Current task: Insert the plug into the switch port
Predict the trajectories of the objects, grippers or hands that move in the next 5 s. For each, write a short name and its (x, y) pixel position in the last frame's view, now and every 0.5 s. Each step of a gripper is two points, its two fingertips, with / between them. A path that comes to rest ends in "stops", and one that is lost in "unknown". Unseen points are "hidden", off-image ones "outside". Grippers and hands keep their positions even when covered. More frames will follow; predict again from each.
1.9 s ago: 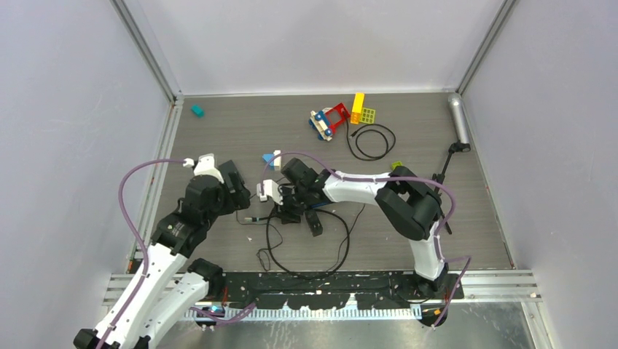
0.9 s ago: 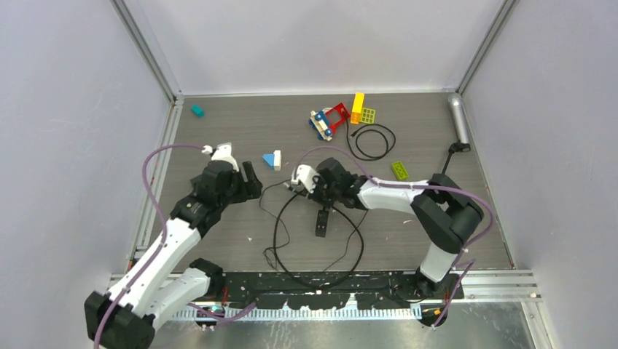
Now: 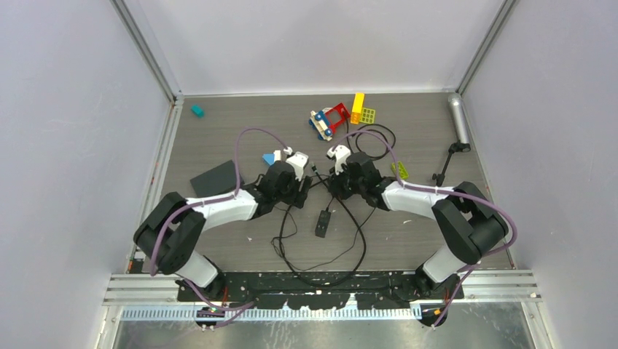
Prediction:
black network cable with plugs: (323, 232) (323, 230) (322, 230) (322, 245) (319, 241) (312, 228) (310, 227) (308, 233) (308, 233) (313, 231) (331, 226)
robot's left gripper: (288, 186)/(306, 195) (299, 190)/(304, 193) (283, 205)/(284, 205) (287, 216)/(287, 216) (277, 214)/(278, 214) (268, 210)/(268, 210) (266, 212)/(266, 212) (266, 210)/(266, 210) (265, 209)/(266, 209) (266, 208)/(266, 208) (256, 200)/(270, 201)
robot's right gripper: (331, 189)/(331, 189) (337, 183)/(337, 183) (344, 179)/(347, 178) (328, 170)/(338, 168) (299, 212)/(300, 211) (314, 183)/(322, 182) (306, 170)/(317, 169) (284, 171)/(295, 176) (267, 181)/(281, 186) (268, 188)/(270, 189) (293, 189)/(293, 189)

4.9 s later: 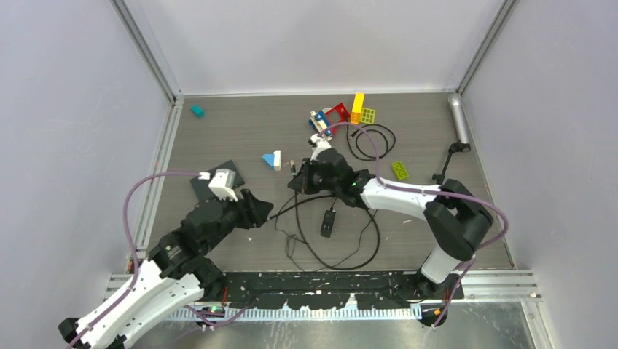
black network cable with plugs: (326, 226) (345, 228) (346, 228) (349, 228) (348, 227) (348, 225) (348, 224) (346, 224) (345, 221) (345, 221) (350, 221)
robot's left gripper: (258, 202)/(272, 203) (263, 198)/(272, 207) (286, 208)/(291, 231) (295, 207)/(299, 229) (299, 211)/(300, 226) (301, 210)/(303, 228) (304, 220)/(304, 222) (295, 212)/(295, 214) (290, 205)/(291, 207) (290, 204)/(291, 208) (256, 179)/(278, 189)
robot's right gripper: (290, 187)/(290, 187) (298, 218)/(298, 218) (306, 228)/(306, 228) (310, 231)/(310, 231) (310, 231)/(310, 231) (310, 233)/(310, 233) (311, 234)/(310, 232) (306, 222)/(306, 211) (297, 210)/(296, 203) (298, 208)/(298, 208) (310, 202)/(310, 202)

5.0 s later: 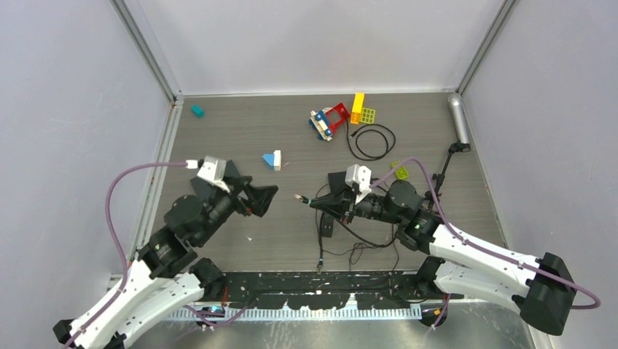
black network cable with plugs: (351, 221) (352, 222) (353, 222) (353, 223) (354, 223) (355, 223) (358, 225) (362, 224) stops
flat dark gray switch box: (216, 182) (216, 182) (216, 182) (220, 183) (234, 184) (257, 186) (277, 197) (288, 205) (288, 205) (286, 206) (275, 209)
robot's left gripper: (254, 177)/(278, 185) (198, 173)/(225, 161) (173, 179)/(193, 161) (180, 191)/(197, 172) (204, 187)/(225, 172) (241, 171)/(266, 168) (268, 174)/(290, 180) (281, 170)/(304, 177) (317, 176)/(318, 176) (311, 196)/(312, 196) (291, 220)/(292, 220)
robot's right gripper: (311, 201)/(311, 201) (315, 208)/(315, 208) (314, 209)/(314, 209) (317, 210)/(317, 210) (318, 211)/(318, 211) (320, 212)/(320, 212) (322, 213)/(322, 213) (340, 200)/(340, 200) (359, 192)/(359, 192) stops

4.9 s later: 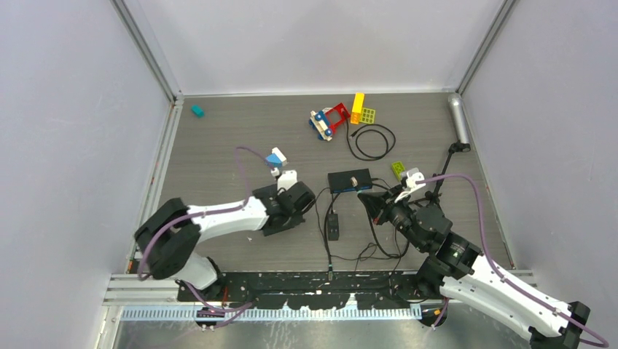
black network cable with plugs: (365, 223) (364, 223) (362, 227) (361, 227) (361, 227) (361, 226) (357, 230) (356, 232) (354, 233) stops
flat dark gray switch box: (278, 209) (258, 206) (257, 208) (258, 210) (264, 214) (273, 224) stops
robot's left gripper: (296, 216)/(296, 216) (258, 228)/(260, 227) (229, 194)/(252, 184) (243, 196)/(266, 187) (255, 198)/(273, 191) (261, 211)/(281, 205) (255, 213)/(277, 207) (250, 214)/(272, 208) (249, 223)/(271, 216) (250, 228)/(270, 221) (252, 227)/(271, 220)
robot's right gripper: (360, 194)/(360, 194) (353, 196)/(353, 196) (338, 210)/(338, 210) (334, 213)/(334, 213) (334, 215)/(334, 215) (338, 206)/(338, 206) (311, 229)/(311, 229) (306, 243)/(306, 243) (300, 249)/(300, 249) stops

